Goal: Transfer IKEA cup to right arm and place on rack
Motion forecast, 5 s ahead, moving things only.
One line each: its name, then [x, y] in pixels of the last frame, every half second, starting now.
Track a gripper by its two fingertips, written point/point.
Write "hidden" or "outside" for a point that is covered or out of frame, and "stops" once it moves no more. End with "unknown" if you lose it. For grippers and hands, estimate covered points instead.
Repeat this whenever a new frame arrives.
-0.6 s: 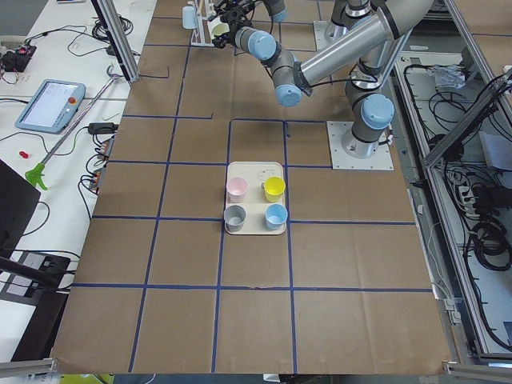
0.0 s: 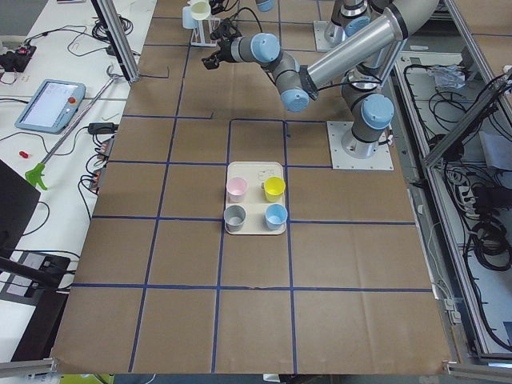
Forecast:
robot's left gripper: [204, 61]/[218, 46] [201, 84]/[208, 65] [211, 91]/[212, 73] [228, 75]/[227, 58] [235, 73]/[233, 56] stops
robot's right gripper: outside/[200, 13] outside outside outside outside outside outside outside outside outside outside

